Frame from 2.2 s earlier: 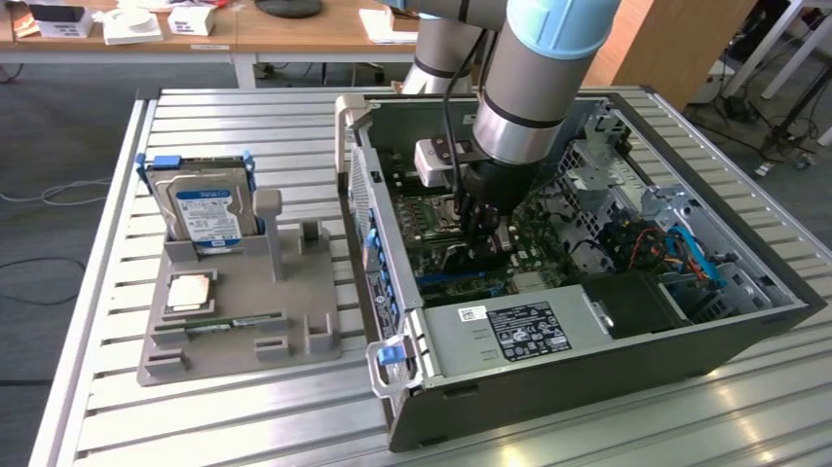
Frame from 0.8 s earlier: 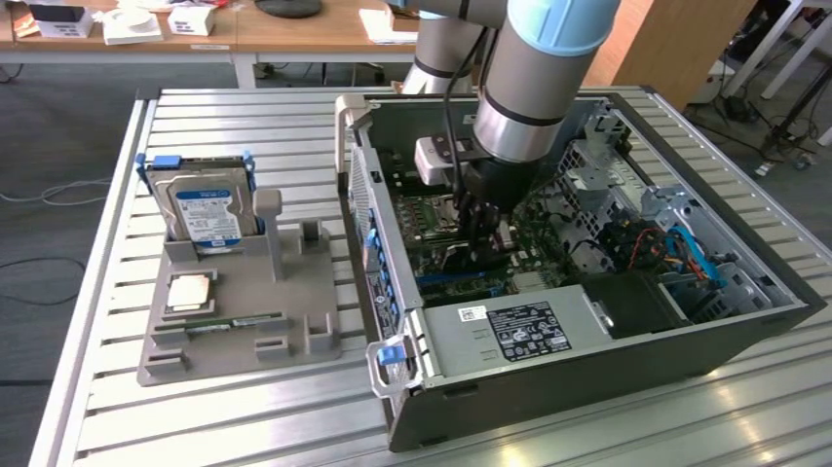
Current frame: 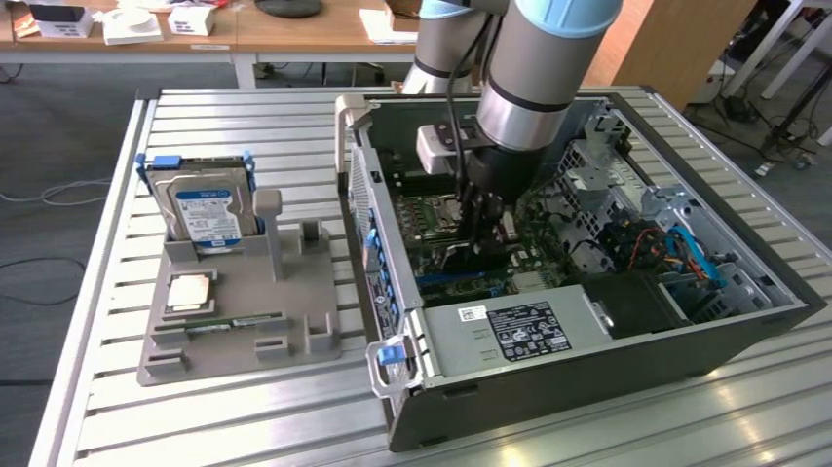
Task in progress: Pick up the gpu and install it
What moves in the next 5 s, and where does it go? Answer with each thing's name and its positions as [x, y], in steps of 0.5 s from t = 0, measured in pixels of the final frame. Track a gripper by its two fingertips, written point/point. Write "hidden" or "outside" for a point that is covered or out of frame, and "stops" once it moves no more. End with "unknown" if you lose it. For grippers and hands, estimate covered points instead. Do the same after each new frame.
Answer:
gripper: [464, 238]/[473, 258] [466, 233]/[474, 253] [467, 228]/[476, 248] [469, 223]/[478, 243] [470, 218]/[480, 238] [471, 217]/[480, 238] [471, 217]/[480, 238] [471, 217]/[480, 238] [472, 222]/[477, 234] stops

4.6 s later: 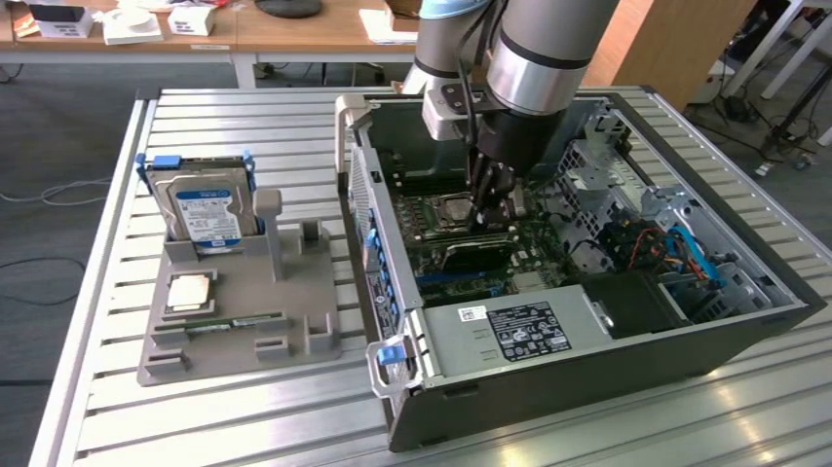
gripper: [475, 227]/[475, 228] [474, 228]/[474, 228] [466, 230]/[466, 230] [457, 231]/[457, 232] [456, 231]/[456, 232] [454, 234]/[454, 234] [449, 235]/[450, 235] [443, 236]/[443, 237] stops

